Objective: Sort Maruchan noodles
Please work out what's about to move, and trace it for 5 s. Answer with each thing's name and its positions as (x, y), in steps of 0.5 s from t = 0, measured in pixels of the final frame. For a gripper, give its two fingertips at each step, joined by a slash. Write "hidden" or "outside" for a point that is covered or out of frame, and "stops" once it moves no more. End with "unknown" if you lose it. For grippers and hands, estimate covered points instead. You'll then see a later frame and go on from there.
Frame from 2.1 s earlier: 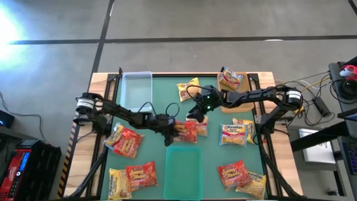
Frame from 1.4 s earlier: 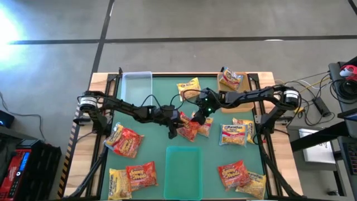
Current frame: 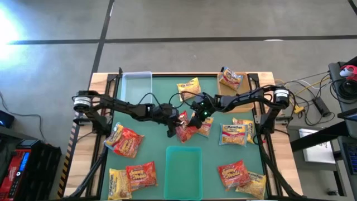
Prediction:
red Saucy Noods packet: (186, 127) (186, 127) (187, 127) (188, 127) (188, 127) (187, 127) (186, 130) (185, 139) (185, 148) (184, 149) (183, 152)
robot's left gripper: (181, 122)/(182, 125) (173, 130)/(174, 133) (180, 129)/(180, 131) (182, 128)/(183, 130) (182, 128)/(183, 130) (182, 127)/(182, 129) (176, 125)/(176, 128) (165, 121)/(166, 123) stops
robot's right gripper: (188, 126)/(189, 123) (187, 125)/(189, 122) (188, 125)/(190, 122) (189, 126)/(191, 123) (189, 126)/(190, 124) (188, 125)/(188, 125) (186, 123)/(186, 123) (188, 134)/(188, 134) (189, 148)/(189, 147) (189, 148)/(189, 147) (191, 147)/(190, 143)

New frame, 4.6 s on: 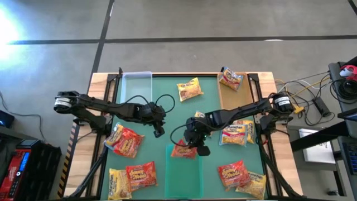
yellow Saucy Noods packet: (189, 89) (189, 89) (189, 89) (189, 89) (189, 89) (189, 89) (189, 89) (189, 90) (188, 95) (187, 98) (186, 98)
robot's left gripper: (164, 120)/(165, 122) (167, 119)/(167, 122) (172, 110)/(173, 113) (173, 101)/(174, 103) (175, 96)/(177, 99) (175, 96)/(177, 99) (175, 97)/(177, 99) (175, 97)/(176, 99) (175, 100)/(176, 102) stops
robot's right gripper: (189, 148)/(188, 146) (192, 142)/(191, 138) (193, 109)/(194, 105) (197, 88)/(199, 86) (195, 86)/(197, 85) (194, 87)/(196, 86) (194, 87)/(196, 85) (191, 91)/(193, 89) (189, 101)/(190, 99) (194, 109)/(195, 106) (186, 98)/(188, 97)

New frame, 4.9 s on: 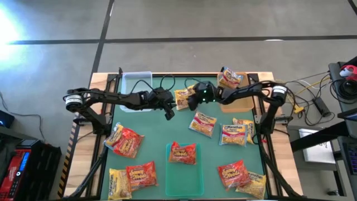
yellow Saucy Noods packet: (186, 98) (186, 98) (189, 102) (187, 107) (187, 108) (188, 108) (188, 107) (185, 98) (168, 82) (147, 75) (139, 79)
robot's left gripper: (175, 102)/(176, 104) (175, 102)/(176, 104) (175, 102)/(176, 105) (181, 99)/(184, 105) (183, 102)/(186, 106) (183, 105)/(186, 109) (185, 107)/(185, 107) (182, 98)/(182, 98) (164, 77)/(164, 77) (143, 75)/(143, 75) (137, 77)/(137, 77)
robot's right gripper: (187, 99)/(188, 97) (185, 100)/(187, 98) (191, 108)/(191, 106) (190, 113)/(190, 111) (189, 114)/(189, 112) (189, 113)/(188, 111) (195, 116)/(194, 114) (197, 114)/(197, 112) (201, 118)/(201, 116) stops

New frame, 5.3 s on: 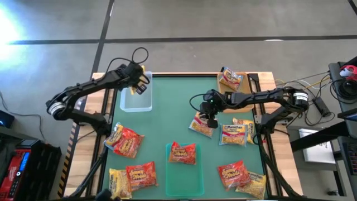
orange and pink Maruchan packet: (203, 124) (203, 124) (203, 124) (203, 124) (203, 124) (202, 124) (200, 120) (197, 117) (194, 116) (192, 115) (190, 114)
robot's left gripper: (137, 78)/(137, 78) (134, 77)/(134, 77) (130, 75)/(132, 77) (136, 74)/(138, 76) (167, 91)/(168, 93) (179, 109)/(180, 112) (183, 117)/(184, 120) (184, 116)/(185, 119) (186, 117)/(187, 120) (186, 117)/(187, 120) (184, 115)/(185, 118)
robot's right gripper: (200, 117)/(199, 115) (200, 117)/(199, 115) (200, 117)/(199, 115) (200, 114)/(201, 112) (204, 125)/(205, 124) (205, 131)/(205, 130) (205, 127)/(206, 125) (191, 116)/(192, 114) (205, 127)/(205, 125) (195, 124)/(196, 123) (193, 121)/(194, 119)

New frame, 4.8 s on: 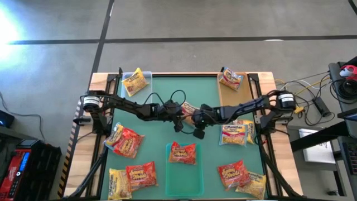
orange and pink Maruchan packet: (191, 114) (190, 114) (190, 114) (189, 117) (188, 117) (187, 118) (187, 118) (187, 119) (187, 118) (187, 114) (189, 107)
robot's left gripper: (185, 115)/(186, 118) (183, 117)/(185, 119) (182, 120)/(184, 122) (181, 123)/(182, 125) (180, 123)/(181, 125) (180, 122)/(181, 124) (180, 121)/(181, 123) (181, 120)/(182, 123) (183, 121)/(184, 123) (177, 119)/(179, 122) (173, 116)/(174, 118)
robot's right gripper: (193, 123)/(193, 121) (195, 116)/(195, 114) (198, 107)/(200, 103) (194, 108)/(197, 103) (191, 114)/(193, 111) (188, 117)/(190, 114) (188, 118)/(190, 115) (190, 119)/(191, 117) (191, 118)/(191, 118) (193, 111)/(193, 111) (195, 101)/(195, 101)

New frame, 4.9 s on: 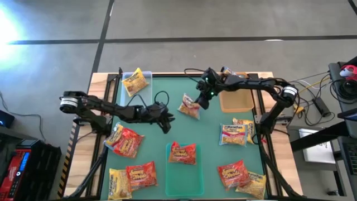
orange and pink Maruchan packet: (189, 107) (190, 106) (190, 106) (189, 107) (188, 107) (188, 108) (191, 109) (200, 95) (217, 85) (229, 85) (230, 85)
robot's left gripper: (174, 116)/(175, 118) (179, 113)/(180, 115) (185, 106)/(187, 108) (181, 109)/(182, 111) (180, 109)/(182, 111) (181, 108)/(183, 110) (179, 109)/(180, 111) (173, 109)/(175, 111) stops
robot's right gripper: (195, 102)/(195, 102) (194, 103)/(194, 103) (194, 99)/(196, 95) (192, 103)/(194, 98) (186, 108)/(188, 104) (188, 110)/(189, 108) (192, 108)/(192, 108) (201, 95)/(201, 95) (221, 84)/(221, 83) (232, 83)/(232, 83) (229, 83)/(229, 82)

